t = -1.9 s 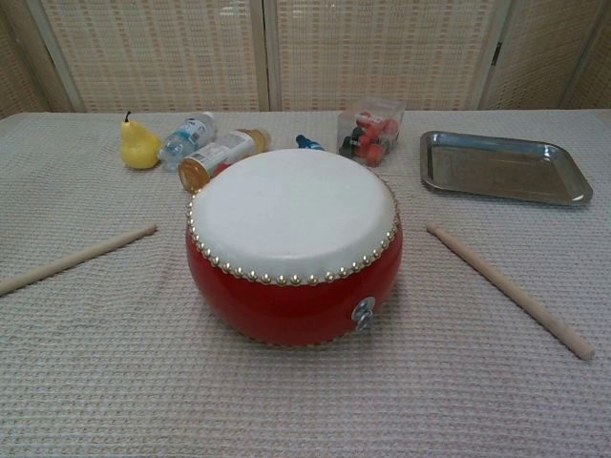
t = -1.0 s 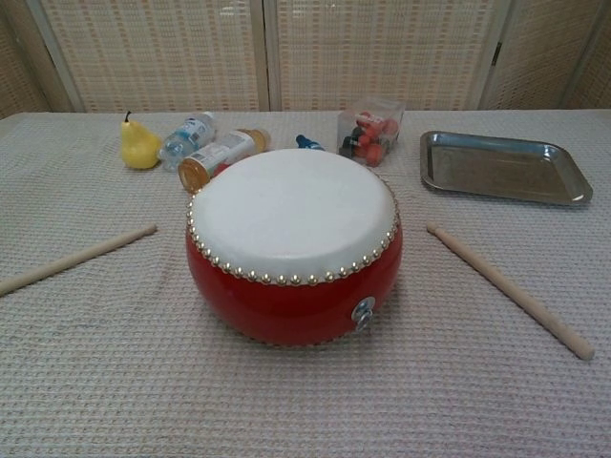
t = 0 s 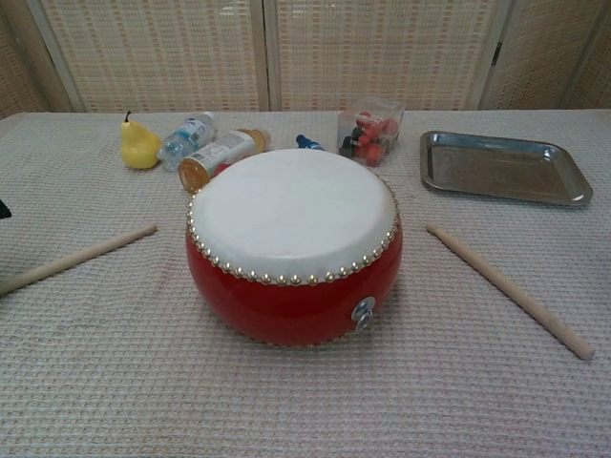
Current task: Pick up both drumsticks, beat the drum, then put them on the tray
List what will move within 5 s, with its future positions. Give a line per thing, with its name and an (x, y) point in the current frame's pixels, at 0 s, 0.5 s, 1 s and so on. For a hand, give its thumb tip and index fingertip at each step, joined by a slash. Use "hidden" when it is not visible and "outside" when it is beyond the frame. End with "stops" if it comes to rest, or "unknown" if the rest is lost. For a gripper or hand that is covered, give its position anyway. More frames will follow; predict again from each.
wooden drumstick: (74, 260) (74, 260) (76, 276) (58, 312) (32, 339) (37, 334) (39, 332) (40, 334) (39, 336) (40, 336) (35, 320)
left robot hand: (0, 277)/(10, 215) (3, 301)/(43, 243) (6, 301)/(37, 270) (3, 314)/(16, 292) (0, 329)/(0, 286) (0, 326)/(20, 292) (19, 342)/(55, 317) (29, 342)/(55, 328) (34, 343)/(54, 334) (36, 344)/(57, 337) (29, 339)/(46, 328)

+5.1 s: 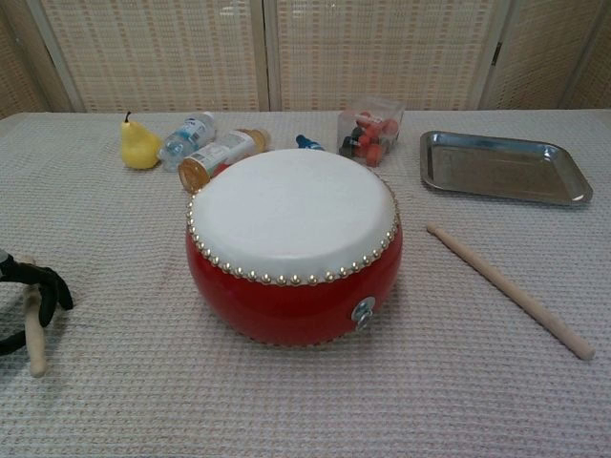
wooden drumstick: (33, 316) (16, 262) (7, 240) (3, 254) (1, 262) (4, 236) (14, 218) (12, 225) (8, 232) (4, 238) (0, 249)
left robot hand: (27, 338)/(43, 325) (8, 253)/(21, 236) (0, 223)/(0, 198) (0, 229)/(3, 202) (7, 196)/(18, 177) (42, 184)/(32, 164) (29, 186)/(37, 187) (34, 204)/(34, 198) (50, 243)/(37, 215) (57, 271)/(41, 234) (61, 286)/(40, 248)

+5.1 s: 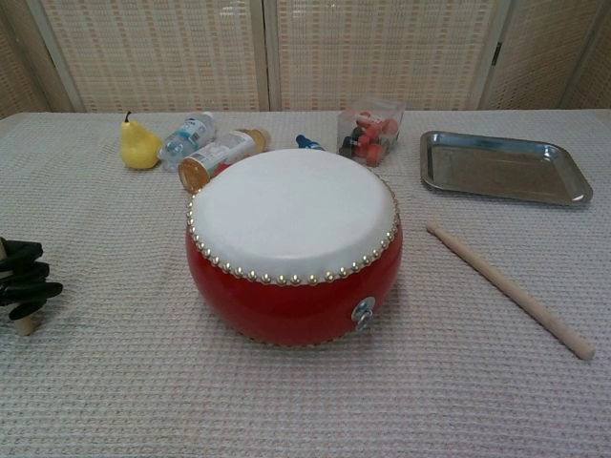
wooden drumstick: (0, 250) (0, 262) (0, 267) hidden (2, 150) (8, 132) (14, 128) (11, 133) (9, 138) (6, 143) (5, 147)
wooden drumstick: (509, 289) (509, 289) (509, 289) (509, 289) (509, 289) (508, 288) (506, 286) (516, 282) (522, 278) stops
left robot hand: (61, 288)/(40, 250) (56, 280)/(35, 255) (48, 273)/(30, 253) (34, 256)/(17, 232) (17, 210)/(4, 184) (17, 155)/(8, 137) (25, 147)/(19, 126) (24, 155)/(17, 131) (21, 161)/(14, 136) (17, 166)/(9, 140) (13, 170)/(5, 144)
right robot hand: outside outside outside outside outside (588, 306)/(537, 218) (544, 323)/(499, 230) (565, 301)/(522, 218) (535, 282)/(501, 230) (486, 279)/(464, 251) (477, 277)/(462, 259)

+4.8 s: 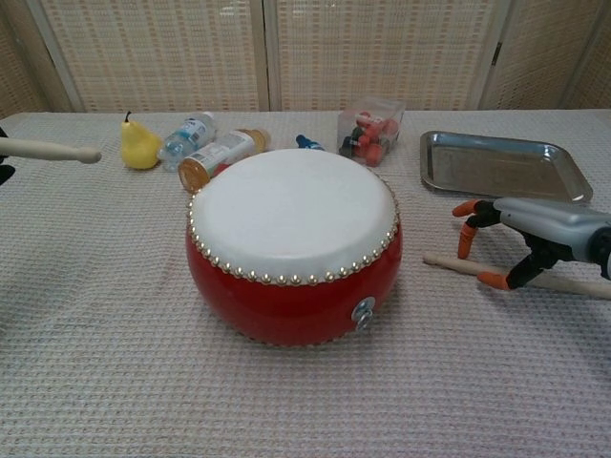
wooden drumstick: (522, 277) (517, 274) (512, 242) (541, 184) (561, 181) (578, 203) (592, 219) (596, 223) (594, 224) (591, 227) (581, 250)
left robot hand: (13, 170)/(6, 143) (11, 171)/(3, 146) outside outside outside (2, 171)/(0, 146) (2, 172)/(0, 148) (2, 174)/(0, 150) (1, 177)/(0, 153) stops
right robot hand: (479, 277)/(462, 257) (471, 278)/(461, 265) (478, 240)/(470, 223) (549, 155)/(534, 143) (581, 141)/(563, 133) (599, 149)/(562, 138) (609, 160)/(576, 151) (608, 189)/(579, 183) (587, 216)/(567, 220) (561, 236)/(559, 247) (529, 271)/(551, 260)

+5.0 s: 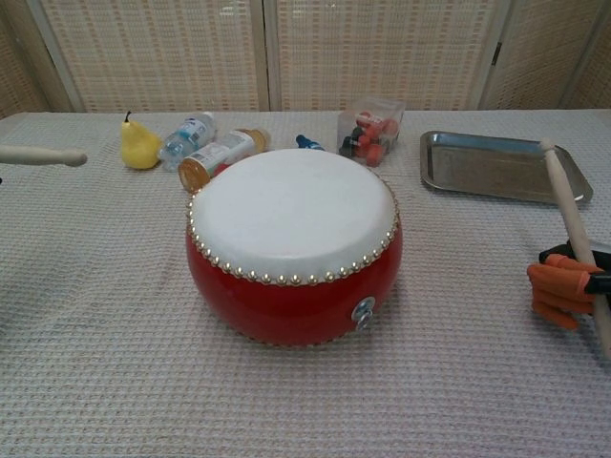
wooden drumstick: (2, 155) (2, 155) (37, 145) (106, 155) (143, 155) (154, 162) (158, 164) (150, 142) (139, 118) (175, 189) (145, 117)
wooden drumstick: (581, 250) (571, 220) (524, 171) (451, 126) (405, 136) (395, 119) (398, 107) (403, 132) (409, 149) (399, 75) (404, 139)
left robot hand: (2, 180)/(0, 156) (3, 180)/(0, 156) (46, 170)/(38, 154) (107, 175)/(99, 165) (134, 174)/(128, 164) (139, 176)/(135, 167) (142, 178)/(137, 168) (139, 162)/(134, 150) (131, 143)/(126, 129) (156, 198)/(151, 189) (134, 141)/(129, 128)
right robot hand: (529, 271)/(551, 260) (530, 255)/(548, 244) (519, 215)/(530, 200) (470, 162)/(473, 148) (430, 160)/(429, 147) (419, 143)/(420, 131) (421, 132)/(422, 119) (428, 153)/(428, 141) (433, 171)/(432, 159) (418, 106)/(422, 94) (428, 160)/(429, 149)

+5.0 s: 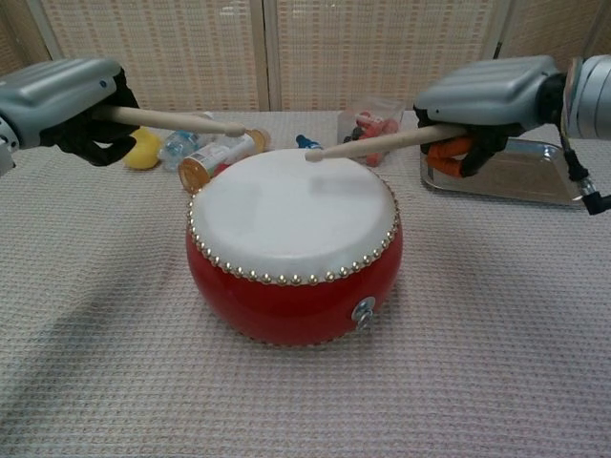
wooden drumstick: (145, 117) (166, 151) (177, 175) (127, 93) (86, 71) (58, 80) (26, 71) (9, 65) (6, 63) (13, 66) (116, 86)
wooden drumstick: (404, 139) (409, 122) (409, 67) (419, 130) (458, 102) (526, 87) (525, 118) (511, 141) (499, 158) stops
left robot hand: (134, 141)/(129, 128) (151, 166)/(145, 156) (158, 185)/(153, 175) (121, 119)/(113, 106) (87, 100)/(77, 89) (59, 109)/(50, 97) (27, 105)/(18, 88) (9, 101)/(3, 81) outside (16, 98)/(8, 82) (110, 113)/(102, 100)
right robot hand: (428, 160)/(429, 149) (432, 146)/(432, 135) (427, 100)/(430, 88) (439, 154)/(441, 143) (469, 129)/(472, 119) (529, 111)/(533, 102) (535, 134)/(539, 124) (530, 156)/(525, 134) (529, 172)/(510, 108) (518, 145)/(498, 71) (483, 90)/(448, 20)

